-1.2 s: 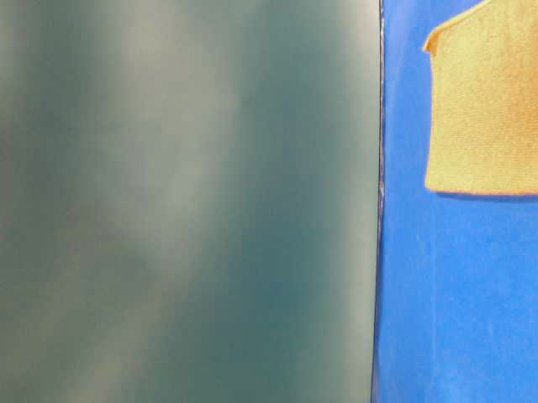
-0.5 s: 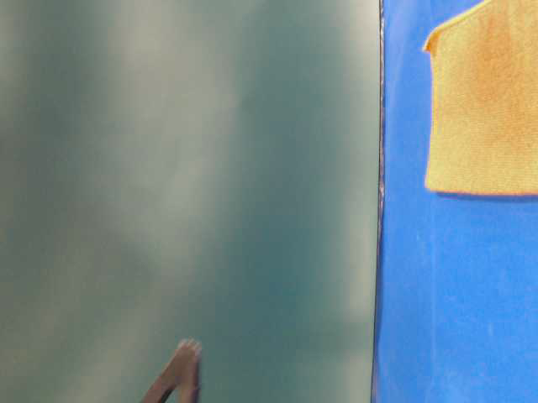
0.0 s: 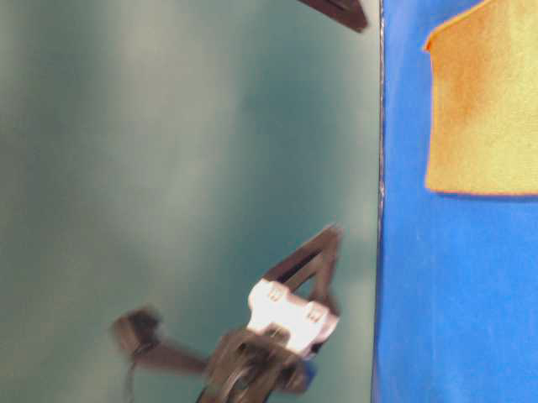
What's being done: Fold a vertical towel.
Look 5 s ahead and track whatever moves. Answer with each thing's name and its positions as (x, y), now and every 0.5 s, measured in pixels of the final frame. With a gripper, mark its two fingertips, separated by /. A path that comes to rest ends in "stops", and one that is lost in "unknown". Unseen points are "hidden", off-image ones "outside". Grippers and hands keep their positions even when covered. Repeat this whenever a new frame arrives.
orange towel: (496, 99) (496, 99) (495, 99) (487, 100) (470, 101) (454, 102) (455, 99) (471, 96) (503, 95) (507, 95) (509, 96)
left gripper: (339, 228)/(332, 226) (413, 190)/(406, 187) (443, 173)/(438, 170) (429, 170)/(424, 167) (398, 173)/(394, 170) (368, 177)/(363, 173) (387, 177)/(380, 173) (432, 179)/(423, 175) (500, 184)/(491, 179) (528, 172)/(506, 174) (456, 175)/(426, 178)
right gripper: (361, 31)/(366, 24) (422, 51)/(426, 40) (440, 54)/(444, 41) (421, 53)/(424, 46) (384, 56)/(387, 50) (346, 60)/(350, 53) (355, 33)/(360, 28) (369, 8)/(375, 3) outside outside outside

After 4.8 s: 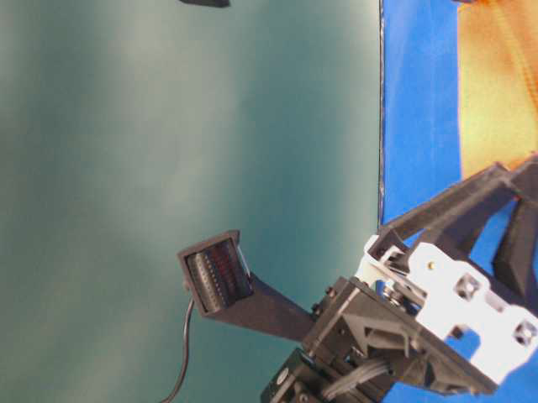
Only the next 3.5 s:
left gripper: (536, 157)/(501, 167) (353, 198)/(331, 193) (192, 243)/(179, 237) outside outside outside outside outside

